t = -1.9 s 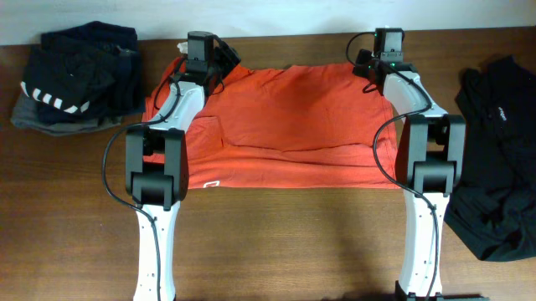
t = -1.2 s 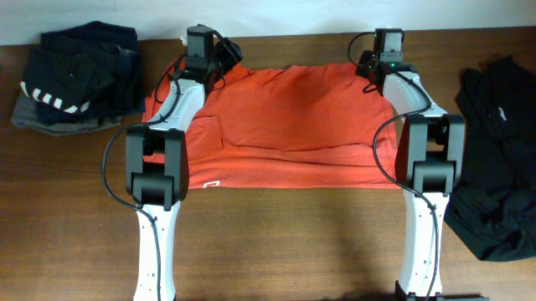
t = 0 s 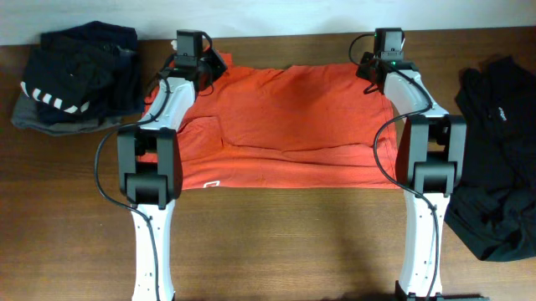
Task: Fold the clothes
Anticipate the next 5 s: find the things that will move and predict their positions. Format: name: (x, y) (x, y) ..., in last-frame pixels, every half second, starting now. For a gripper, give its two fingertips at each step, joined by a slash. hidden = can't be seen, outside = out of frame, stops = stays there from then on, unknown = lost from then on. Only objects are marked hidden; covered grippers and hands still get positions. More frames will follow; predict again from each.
red T-shirt: (269, 125) (270, 125) (269, 130) (269, 135) (269, 141) (269, 143) stops
robot's left gripper: (218, 66)/(218, 66) (209, 61)/(209, 61) (199, 77)/(199, 77) (189, 98)/(189, 98) (181, 119)/(181, 119) (164, 128)/(167, 127) (153, 129)/(181, 122) (171, 111)/(207, 98) (199, 105)/(231, 90) (221, 106)/(244, 93) (218, 102)/(235, 92)
robot's right gripper: (373, 69)/(373, 69) (379, 66)/(379, 66) (384, 75)/(384, 75) (388, 81)/(389, 81) (390, 93)/(390, 93) (402, 101)/(402, 101) (390, 112)/(419, 115) (380, 110)/(414, 115) stops

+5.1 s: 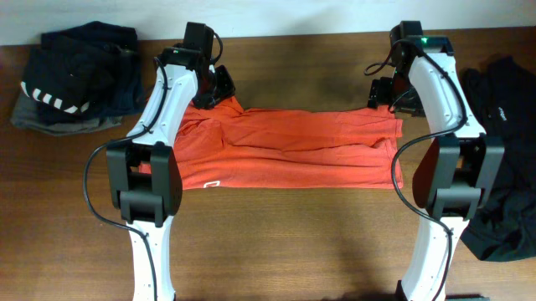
robot's left gripper: (219, 100)/(230, 94) (212, 102)/(231, 91) (204, 105)/(226, 88) (204, 101)/(222, 86) (212, 95)/(212, 95) (199, 104)/(199, 104) (181, 120)/(181, 120) (155, 134)/(164, 131) (150, 132)/(187, 122) (197, 111)/(197, 111) (208, 129)/(208, 129)
robot's right gripper: (377, 109)/(412, 114) (377, 108)/(412, 114) (376, 104)/(411, 110) (376, 104)/(411, 109) (376, 104)/(411, 109) (376, 104)/(411, 109) (376, 106)/(411, 112) (374, 108)/(410, 114) (366, 110)/(400, 117) (351, 103)/(362, 104) (326, 103)/(332, 103)

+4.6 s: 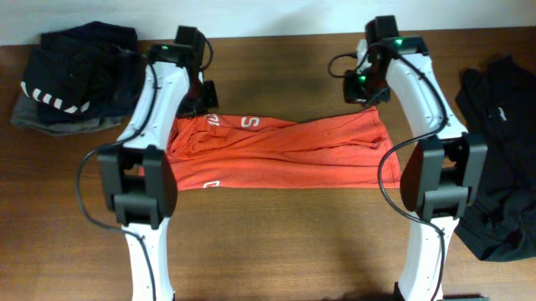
red T-shirt: (265, 150) (265, 150) (265, 150) (263, 150) (247, 150) (243, 150) stops
robot's left gripper: (202, 114)/(202, 114) (207, 129)/(207, 129) (207, 129)/(207, 129) (206, 129)/(206, 129) (184, 132)/(185, 132) (177, 132)/(177, 132) stops
robot's right gripper: (344, 99)/(354, 100) (323, 107)/(328, 107) (318, 115)/(324, 114) (329, 131)/(336, 130) (360, 138)/(365, 138) (344, 121)/(375, 121) (342, 114)/(372, 110) (344, 97)/(377, 92) (334, 109)/(359, 105) (321, 113)/(340, 108) (337, 113)/(341, 111)

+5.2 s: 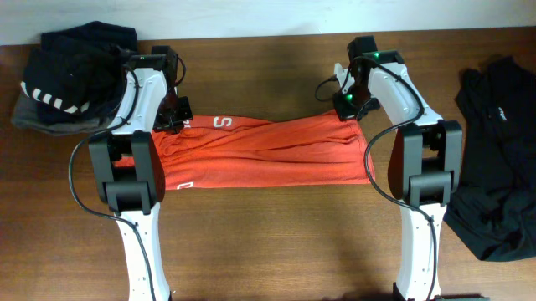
red T-shirt: (242, 150) (242, 150) (242, 151) (239, 152) (238, 152) (238, 152) (235, 153) (223, 154) (230, 153) (259, 149) (281, 148)
robot's left gripper: (176, 133)/(177, 132) (175, 133)/(177, 132) (165, 146)/(168, 145) (151, 152)/(153, 152) (139, 131)/(139, 131) (188, 123)/(189, 123) (199, 150)/(208, 149) (178, 153)/(212, 146) (175, 147)/(211, 141) (179, 131)/(215, 125) (185, 115)/(220, 111)
robot's right gripper: (345, 118)/(345, 117) (352, 122)/(352, 122) (370, 128)/(370, 128) (369, 139)/(376, 139) (356, 134)/(379, 135) (339, 123)/(362, 123) (326, 133)/(341, 132) (325, 142)/(339, 142) (332, 141)/(345, 141) (372, 133)/(386, 135) (394, 133)/(408, 136)

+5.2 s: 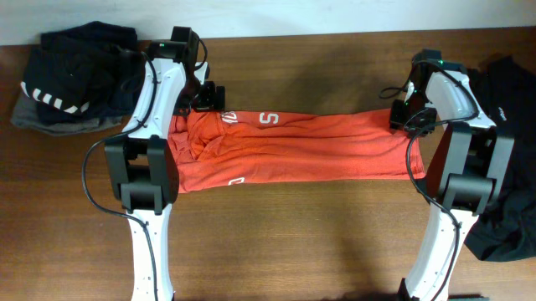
robot's left gripper: (187, 114)/(222, 111) (186, 113)/(196, 113) (169, 122)/(169, 122) (150, 124)/(155, 124) (172, 114)/(203, 115) (162, 123)/(189, 118) (180, 128)/(185, 128) (152, 131)/(157, 131) (135, 137)/(146, 135) (133, 125)/(145, 122) (140, 113)/(168, 107)

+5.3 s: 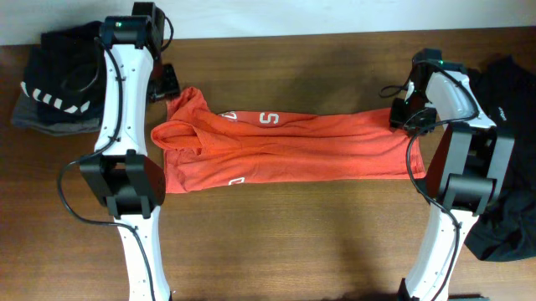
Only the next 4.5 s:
robot's left gripper: (145, 108)/(168, 103) (187, 124)/(208, 117) (194, 133)/(214, 127) (193, 133)/(208, 128) (211, 132)/(211, 132) (211, 144)/(211, 144) (182, 160)/(217, 155) (179, 119)/(217, 114) (193, 117)/(230, 111) (196, 117)/(233, 111)
robot's right gripper: (393, 130)/(408, 134) (393, 130)/(408, 134) (393, 130)/(408, 134) (393, 130)/(408, 134) (393, 131)/(408, 134) (393, 130)/(408, 134) (393, 130)/(408, 134) (392, 129)/(408, 134) (418, 124)/(451, 134) (407, 134)/(433, 143)

